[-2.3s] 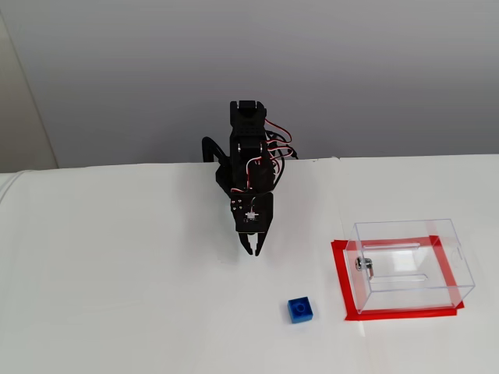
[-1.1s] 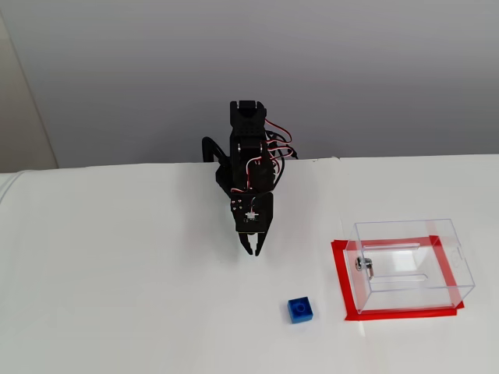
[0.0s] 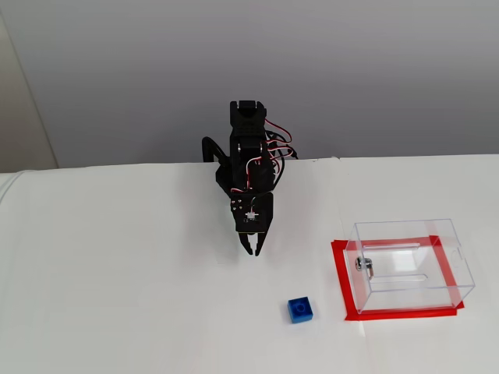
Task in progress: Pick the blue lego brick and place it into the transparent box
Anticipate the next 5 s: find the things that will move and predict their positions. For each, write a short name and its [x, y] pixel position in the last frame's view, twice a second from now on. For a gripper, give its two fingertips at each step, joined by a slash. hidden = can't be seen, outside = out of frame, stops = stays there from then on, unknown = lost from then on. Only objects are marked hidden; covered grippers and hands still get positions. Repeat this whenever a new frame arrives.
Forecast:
gripper: [255, 253]/[255, 253] [255, 253]/[255, 253] [255, 253]/[255, 253] [256, 253]/[255, 253] [261, 244]/[260, 244] [273, 245]/[272, 245] [292, 259]/[278, 263] [297, 273]/[274, 281] [304, 286]/[281, 296] [303, 289]/[282, 299] [308, 297]/[286, 308]

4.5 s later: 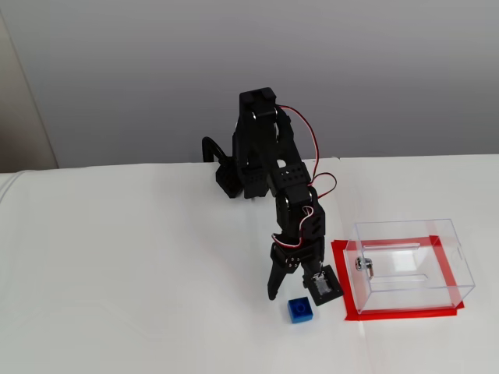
blue lego brick: [300, 310] [300, 310] [300, 310] [300, 310] [300, 310] [306, 312] [311, 314] [323, 299] [336, 280] [359, 262] [408, 238]
gripper: [303, 289]/[282, 299] [308, 297]/[286, 308] [314, 307]/[292, 316] [312, 308]/[291, 317] [312, 308]/[291, 317] [311, 307]/[295, 314] [312, 309]/[300, 314] [331, 311]/[318, 317] [341, 293]/[327, 299] [366, 272]/[352, 279] [420, 242]/[411, 252]

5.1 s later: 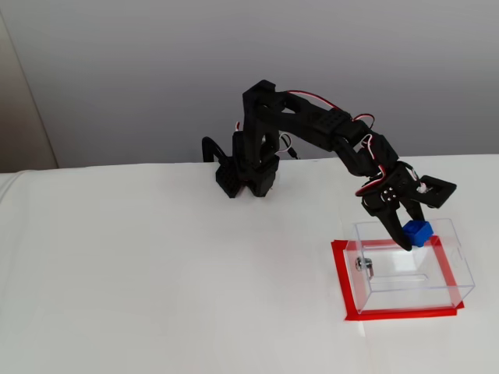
blue lego brick: [418, 233] [421, 240] [415, 269] [415, 284] stops
gripper: [424, 238]/[417, 248] [425, 242]/[418, 252] [425, 240]/[412, 262] [427, 238]/[415, 259] [425, 240]/[422, 245] [403, 247]/[403, 248] [319, 257]/[319, 257] [272, 253]/[272, 253] [266, 255]/[266, 255] [261, 257]/[261, 257] [255, 253]/[255, 253]

